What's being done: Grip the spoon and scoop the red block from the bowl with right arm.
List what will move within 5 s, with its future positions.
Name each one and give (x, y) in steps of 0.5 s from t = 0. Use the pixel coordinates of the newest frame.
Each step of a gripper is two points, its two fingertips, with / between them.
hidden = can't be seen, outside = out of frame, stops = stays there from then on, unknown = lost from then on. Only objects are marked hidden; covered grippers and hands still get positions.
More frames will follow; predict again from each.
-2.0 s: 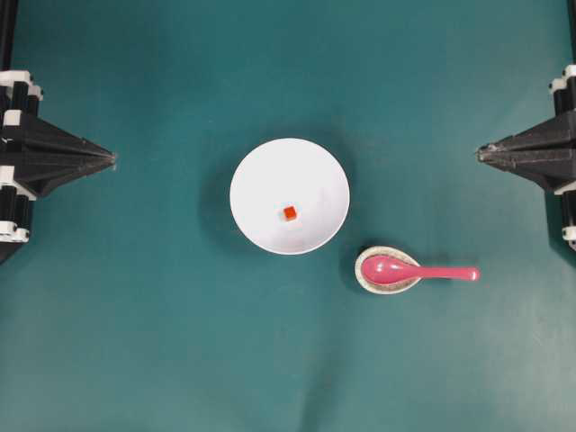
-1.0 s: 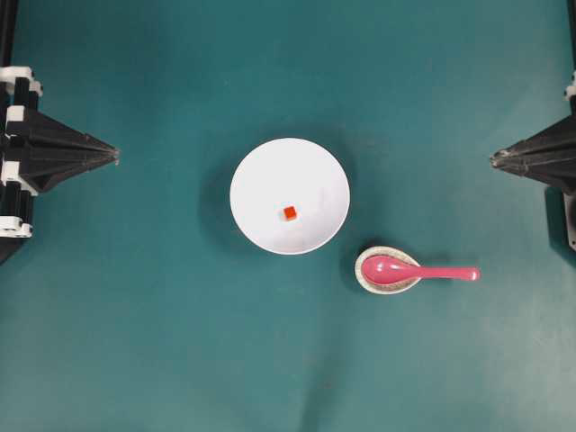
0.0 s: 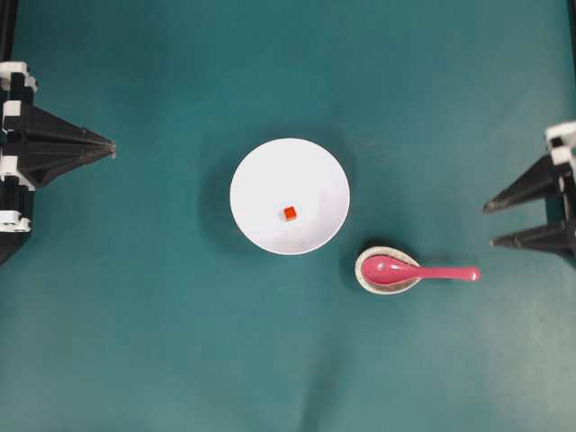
pink spoon: (412, 271) (412, 271) (412, 271) (412, 271) (412, 271) (412, 271) (412, 271) (409, 273) (406, 262) (389, 234) (370, 203)
robot's right gripper: (502, 257)/(485, 198) (489, 289)/(472, 237) (483, 289)/(472, 242) (483, 294)/(474, 248) (470, 298)/(465, 252) (461, 299)/(457, 253) (460, 292)/(457, 259) (457, 296)/(454, 267) (458, 286)/(454, 255) (442, 260)/(437, 228) (420, 220)/(416, 185)

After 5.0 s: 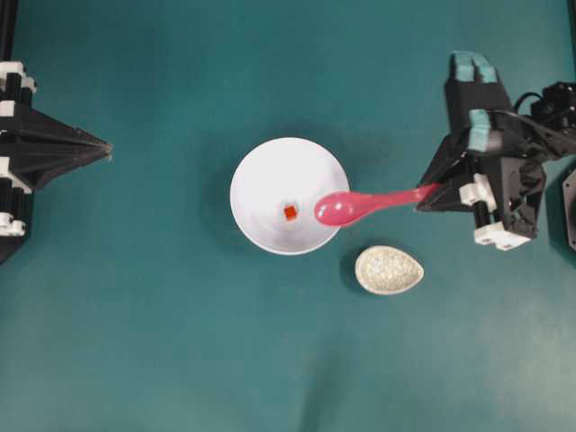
pink spoon: (370, 203) (343, 194) (334, 187) (333, 182) (339, 186) (366, 214) (393, 242) (409, 260) (405, 264) (404, 269) (414, 271)
robot's right gripper: (420, 220)/(416, 186) (385, 208)/(384, 175) (366, 203)/(369, 172) (358, 201)/(363, 172) (366, 199)/(370, 179) (426, 227)/(429, 205) (450, 278)/(453, 258) (451, 283)/(455, 264) (455, 292)/(460, 262) (458, 294)/(463, 252) (464, 313)/(453, 259)

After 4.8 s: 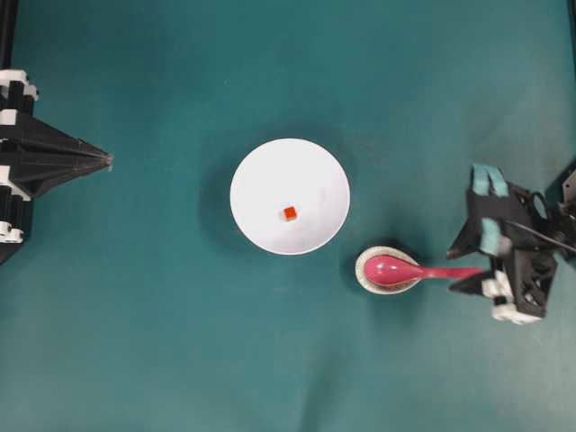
pink spoon: (414, 271) (414, 271) (414, 271) (414, 271) (414, 271) (414, 271) (413, 270) (412, 265) (410, 271) (394, 256) (375, 225)
robot's right gripper: (455, 304)/(450, 250) (472, 311)/(458, 259) (463, 294)/(453, 245) (454, 290)/(450, 241) (454, 298)/(451, 250) (453, 294)/(452, 247) (451, 286)/(451, 248) (452, 284)/(450, 251) (452, 286)/(450, 255) (442, 279)/(439, 248) (426, 235)/(422, 202)

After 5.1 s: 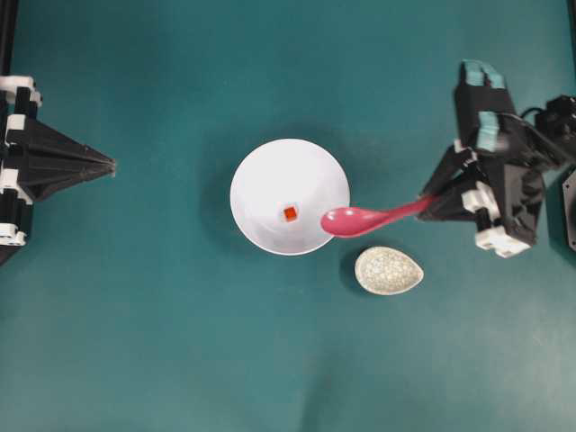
pink spoon: (372, 218) (347, 201) (332, 196) (328, 203) (319, 204) (304, 196) (294, 193) (289, 191) (290, 190) (295, 190) (308, 186)
small red block: (290, 213) (290, 213) (290, 213) (290, 213) (284, 207) (272, 194) (262, 191) (258, 190) (261, 190) (267, 189) (279, 184)
robot's right gripper: (422, 227)/(418, 194) (381, 215)/(382, 184) (358, 204)/(361, 173) (352, 209)/(355, 179) (337, 213)/(340, 183) (324, 206)/(327, 176) (316, 201)/(319, 171) (306, 198)/(309, 168) (313, 200)/(319, 171) (328, 205)/(332, 175) (347, 203)/(351, 172)

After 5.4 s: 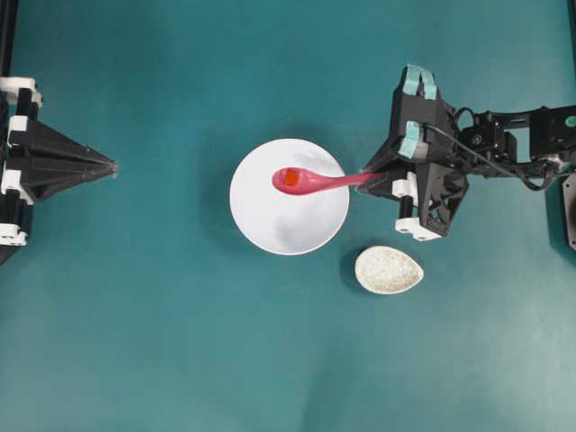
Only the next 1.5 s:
pink spoon: (320, 181) (303, 173) (304, 158) (310, 151)
small red block: (292, 177) (273, 169) (273, 156) (276, 148)
robot's right gripper: (360, 201)/(363, 170) (346, 193)/(348, 159) (353, 180)/(355, 143) (361, 173)/(363, 135)

